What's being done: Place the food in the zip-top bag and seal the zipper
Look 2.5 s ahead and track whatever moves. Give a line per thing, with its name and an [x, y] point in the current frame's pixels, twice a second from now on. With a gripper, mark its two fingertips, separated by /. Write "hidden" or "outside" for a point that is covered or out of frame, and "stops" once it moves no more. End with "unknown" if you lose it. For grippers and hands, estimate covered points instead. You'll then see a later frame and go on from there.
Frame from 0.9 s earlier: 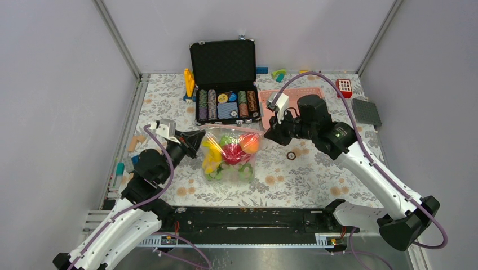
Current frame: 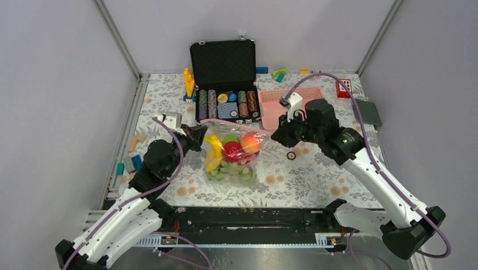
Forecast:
clear zip-top bag of toy food: [233, 152] [242, 156] [249, 166] stops
robot's left gripper: [206, 126]/[206, 126] [208, 120]/[227, 122] [204, 122]/[223, 124] [191, 132]/[211, 129] [165, 145]/[185, 133] [155, 150]/[174, 136]
robot's right gripper: [272, 136]/[273, 135] [283, 154]/[285, 154] [291, 186]/[292, 186] [290, 186]/[304, 190] [318, 147]/[341, 157] [337, 136]/[358, 150]

